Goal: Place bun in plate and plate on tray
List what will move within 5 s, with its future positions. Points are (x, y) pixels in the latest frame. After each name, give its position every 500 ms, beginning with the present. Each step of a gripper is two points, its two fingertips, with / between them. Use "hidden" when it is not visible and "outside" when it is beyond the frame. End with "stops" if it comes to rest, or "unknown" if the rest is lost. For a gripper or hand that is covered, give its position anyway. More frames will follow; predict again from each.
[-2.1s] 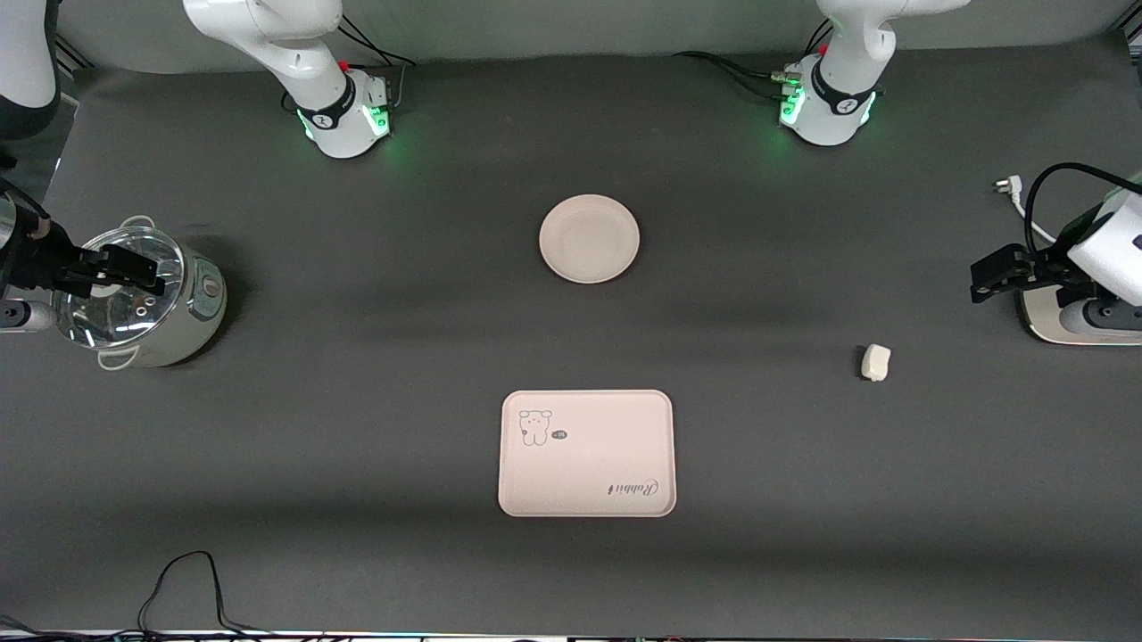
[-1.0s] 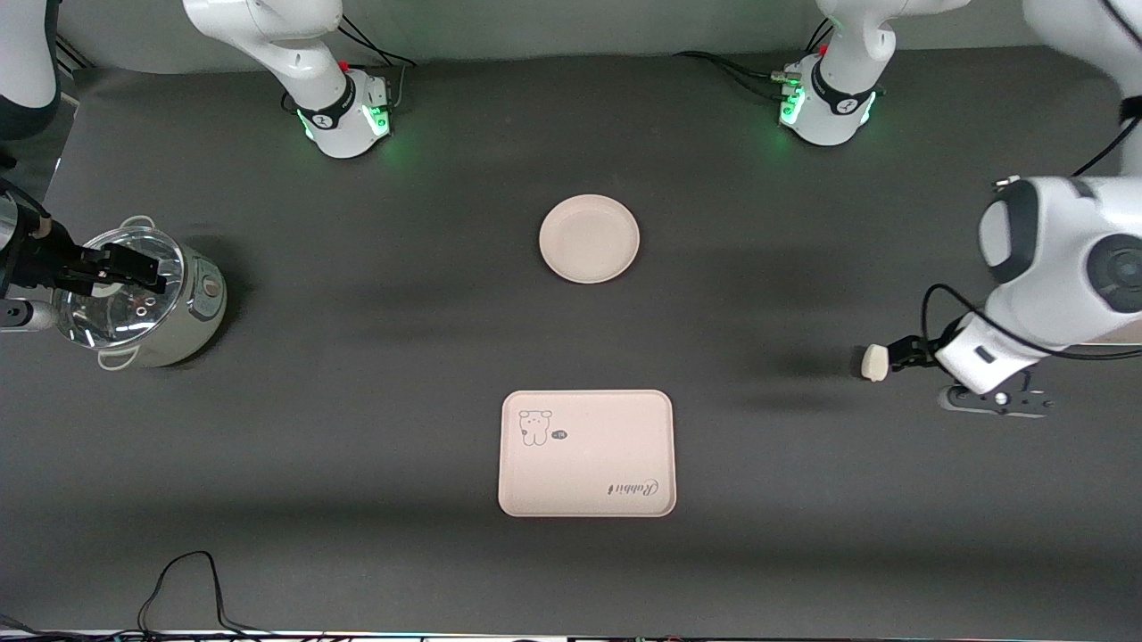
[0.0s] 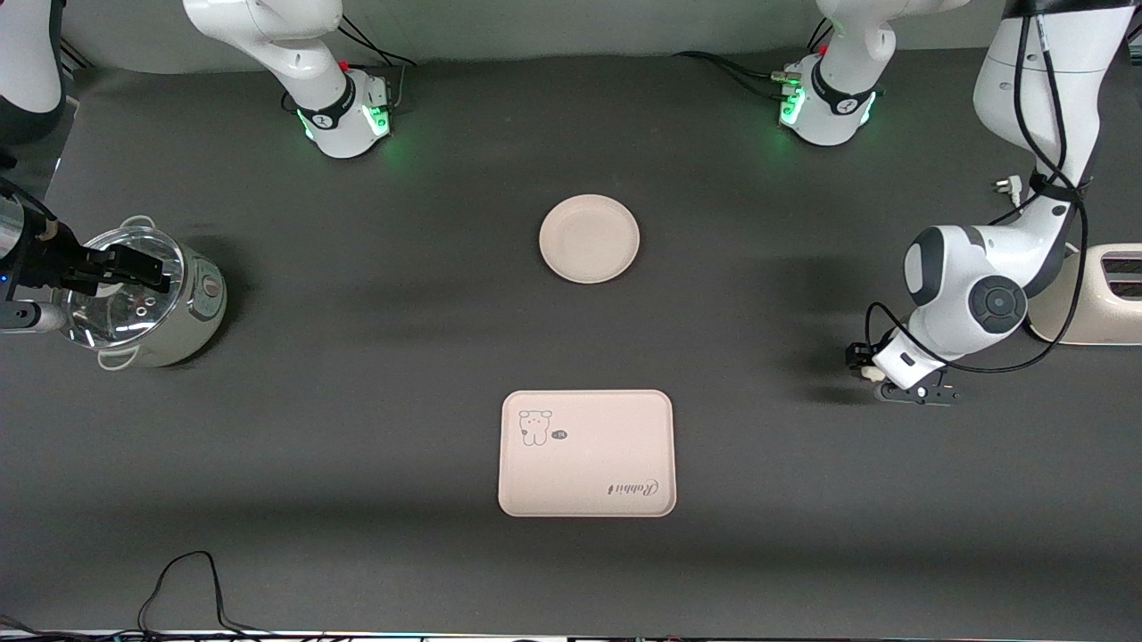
small white bun: (876, 362) (880, 360) (851, 331) (724, 268) (617, 230) hidden hidden (603, 259) stops
robot's left gripper: (852, 365)/(888, 367) (867, 369)/(875, 369) (864, 327)/(868, 328) (710, 261)/(715, 261) (619, 241)/(623, 240) (595, 246)/(598, 245) (581, 252)/(615, 244) (578, 254)/(622, 244) (579, 254)/(623, 244) (585, 262)/(630, 253) (654, 314)/(708, 312)

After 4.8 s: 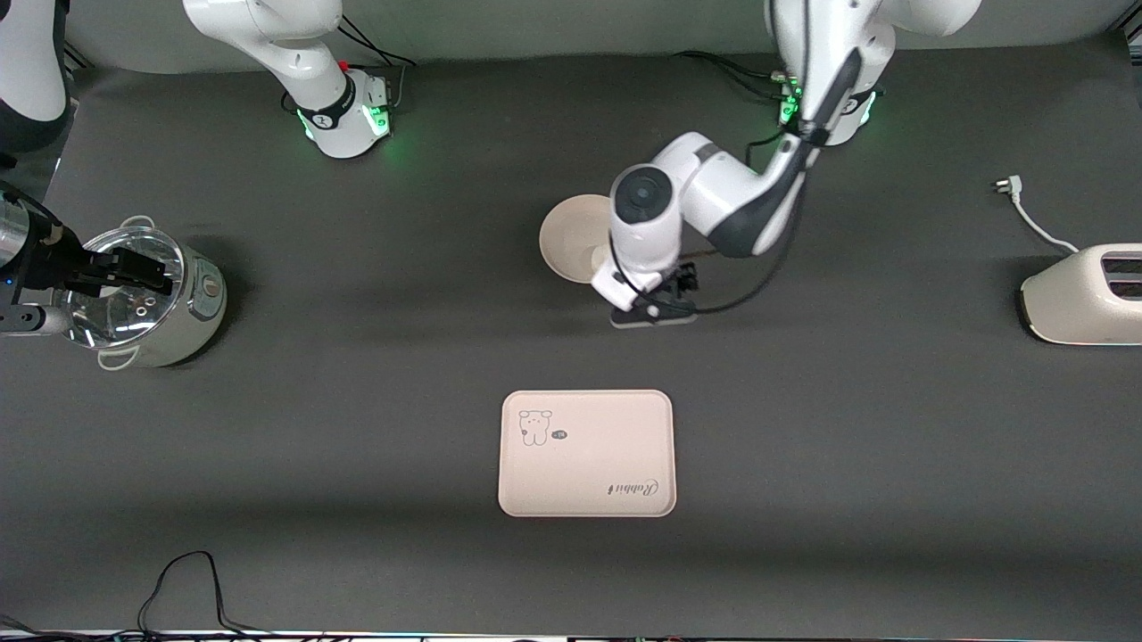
robot's left gripper: (624, 299)/(674, 294) (726, 329)/(788, 334) (881, 313)/(953, 312) (907, 281)/(980, 278) (930, 289)/(1000, 285) (965, 280)/(1038, 277) stops
robot's right gripper: (101, 289)/(167, 288) (204, 257)/(267, 251) (426, 174)/(489, 173) (496, 128)/(555, 128) (496, 176)/(546, 170) (507, 226)/(551, 221) (513, 244)/(554, 240) (518, 240)/(557, 236) (532, 242)/(548, 240) (540, 242)/(544, 241) (541, 233)/(543, 232)

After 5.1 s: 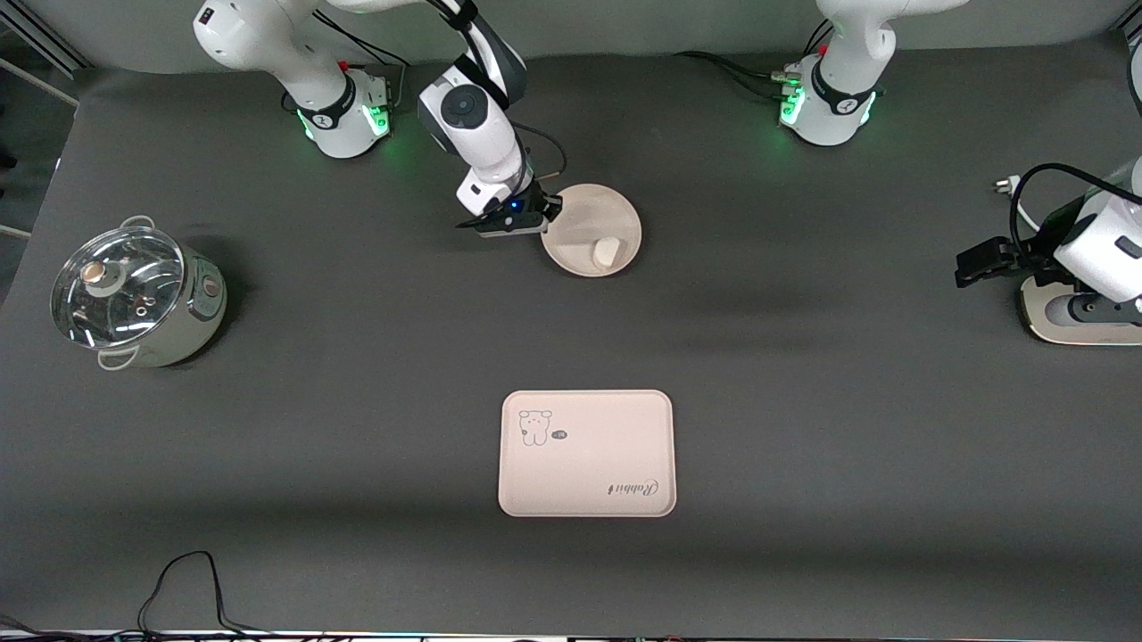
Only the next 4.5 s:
small white bun: (607, 251) (618, 224) (628, 319) (633, 402) (624, 431) (615, 461) (610, 475) stops
round beige plate: (591, 230) (600, 200) (610, 293) (616, 373) (608, 403) (600, 432) (596, 446) stops
robot's right gripper: (541, 229)/(543, 229) (544, 199)/(547, 199) (540, 279)/(542, 279) (552, 389)/(555, 389) (536, 435)/(538, 435) (540, 442)/(542, 442) (537, 444)/(546, 445) (520, 440)/(563, 441) (430, 386)/(485, 388) (214, 298)/(275, 294)

